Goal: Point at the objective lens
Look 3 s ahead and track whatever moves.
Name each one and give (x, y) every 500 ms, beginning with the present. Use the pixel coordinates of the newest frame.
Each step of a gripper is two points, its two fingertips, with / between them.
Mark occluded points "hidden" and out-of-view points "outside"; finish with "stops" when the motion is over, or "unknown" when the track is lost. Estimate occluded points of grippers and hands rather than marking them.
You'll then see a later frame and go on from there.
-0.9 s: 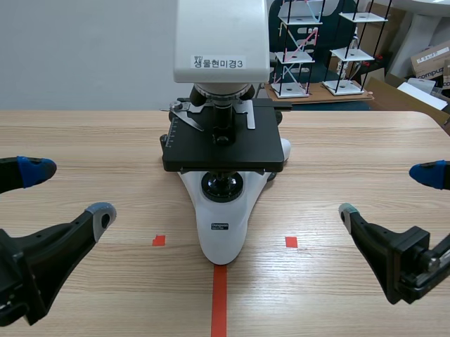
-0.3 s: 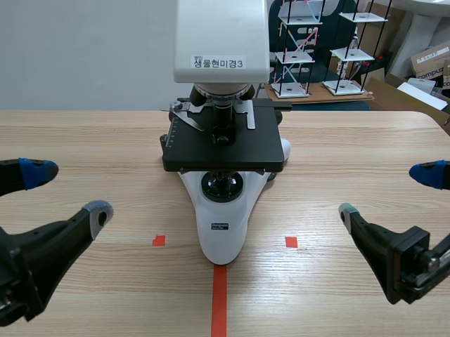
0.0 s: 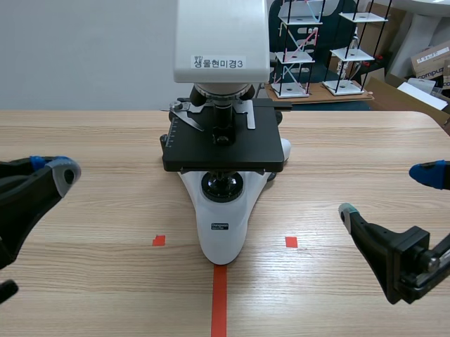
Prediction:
robot's left gripper: (71, 165)/(71, 165) (146, 117)/(146, 117) (183, 134)/(183, 134) (187, 129)/(187, 129) stops

